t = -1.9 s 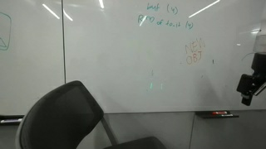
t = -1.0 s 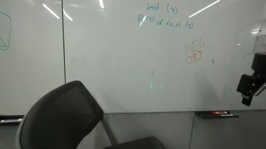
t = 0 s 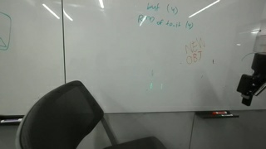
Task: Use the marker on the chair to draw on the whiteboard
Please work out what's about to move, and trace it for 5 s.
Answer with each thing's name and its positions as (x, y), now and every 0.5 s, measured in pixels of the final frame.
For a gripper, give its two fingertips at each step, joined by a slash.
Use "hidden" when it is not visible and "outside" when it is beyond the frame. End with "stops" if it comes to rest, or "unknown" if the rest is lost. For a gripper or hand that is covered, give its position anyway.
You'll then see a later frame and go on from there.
gripper: outside/(247, 104) (264, 105)/(244, 111) (243, 124)/(231, 137) (215, 134)/outside (194, 132)/(184, 146) (188, 141)/outside (177, 147)/outside outside outside outside outside

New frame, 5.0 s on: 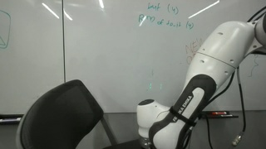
whiteboard marker: hidden hidden hidden (160, 147) (170, 121) (172, 95) (172, 80) (173, 77) (173, 76) (173, 75) hidden
gripper: outside outside outside outside (178, 125)/(176, 128) (181, 99)/(179, 101) (181, 82)/(179, 85) (182, 78)/(180, 80) (182, 79)/(180, 81) (182, 75)/(181, 78) (179, 76)/(178, 79)

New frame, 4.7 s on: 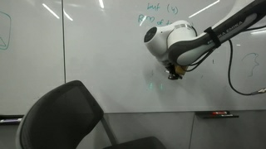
whiteboard marker: (173, 74) hidden hidden hidden hidden hidden hidden hidden hidden (164, 86) (161, 86)
gripper: (182, 75)/(180, 78) (178, 75)/(177, 78) (177, 73)/(176, 75) (176, 75)/(175, 78) (175, 79)/(175, 82) (175, 76)/(174, 79) (174, 72)/(173, 75) (174, 75)/(173, 78) (176, 83)/(175, 86) (174, 86)/(174, 90) (170, 87)/(169, 90)

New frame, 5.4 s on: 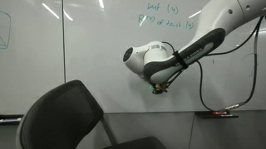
whiteboard marker: hidden hidden hidden hidden hidden hidden hidden hidden (194, 101) (202, 117) (194, 142)
gripper: (167, 88)/(166, 91) (165, 87)/(164, 90) (164, 89)/(163, 91) (162, 91)/(160, 94) (164, 92)/(163, 94) (166, 89)/(165, 91) (166, 85)/(165, 88) (175, 89)/(173, 91) (198, 99)/(196, 102) (214, 119)/(211, 122) (210, 147)/outside

